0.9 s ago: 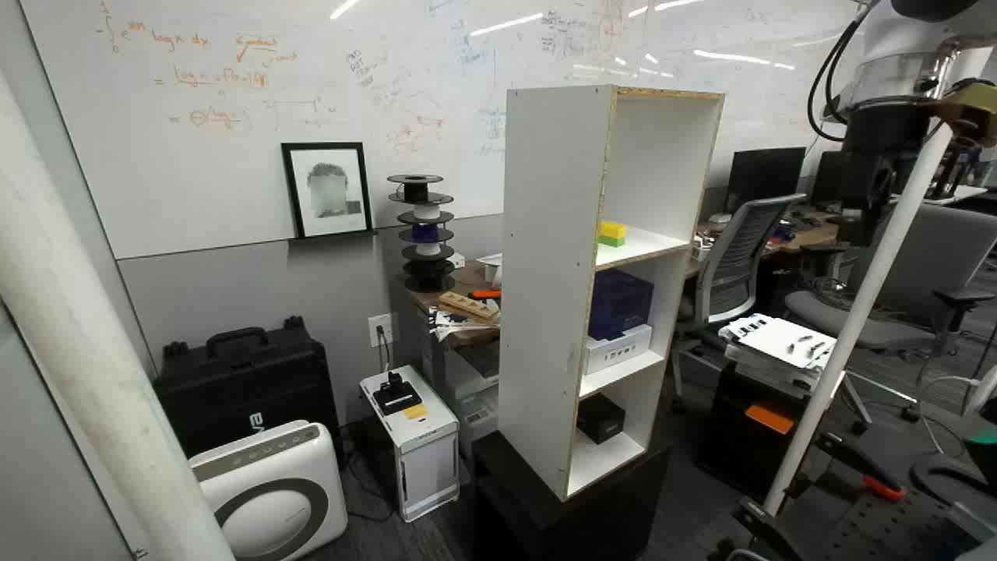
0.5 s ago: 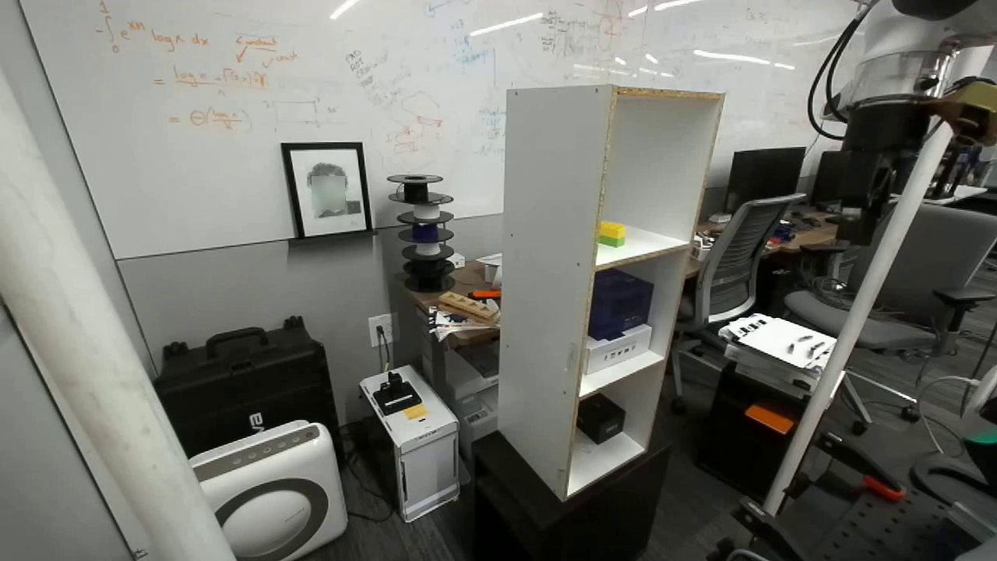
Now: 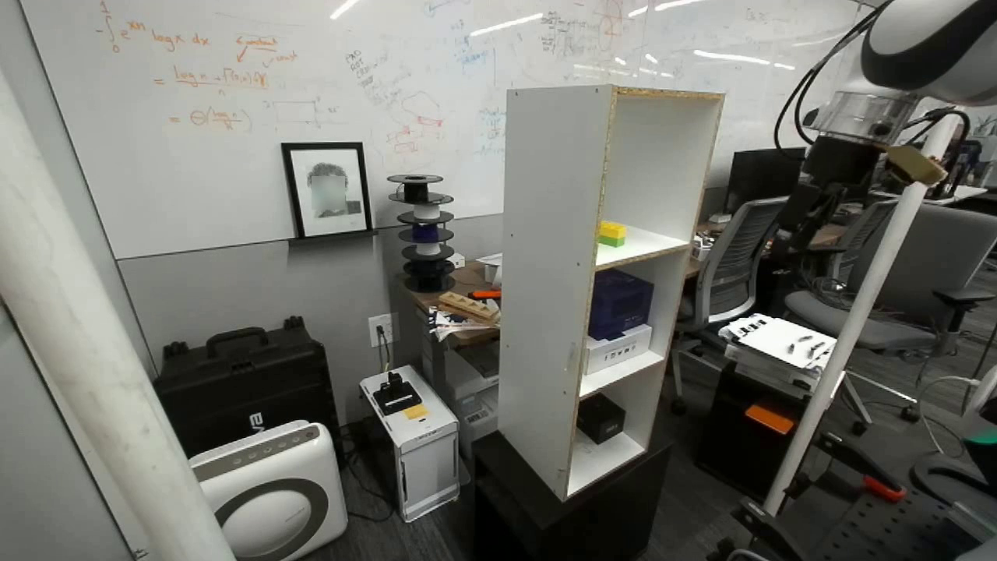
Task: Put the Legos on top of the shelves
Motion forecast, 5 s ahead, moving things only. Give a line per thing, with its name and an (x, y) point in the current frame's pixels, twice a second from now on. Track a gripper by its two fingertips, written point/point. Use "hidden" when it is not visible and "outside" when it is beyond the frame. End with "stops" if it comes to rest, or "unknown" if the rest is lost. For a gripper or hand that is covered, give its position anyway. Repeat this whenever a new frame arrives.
yellow and green Lego stack: (611, 234) (611, 234) (611, 234) (611, 234) (609, 231) (627, 231) (661, 240) (694, 218) (716, 136) (718, 47) (670, 71)
gripper: (799, 251)/(780, 256) (717, 261)/(692, 266) (660, 239)/(633, 241) (639, 240)/(612, 240) (626, 243)/(612, 243) (637, 242)/(627, 243) (679, 250)/(669, 252) (709, 247)/(701, 249) (741, 150)/(732, 145) (732, 71)/(721, 60) (679, 90)/(666, 81)

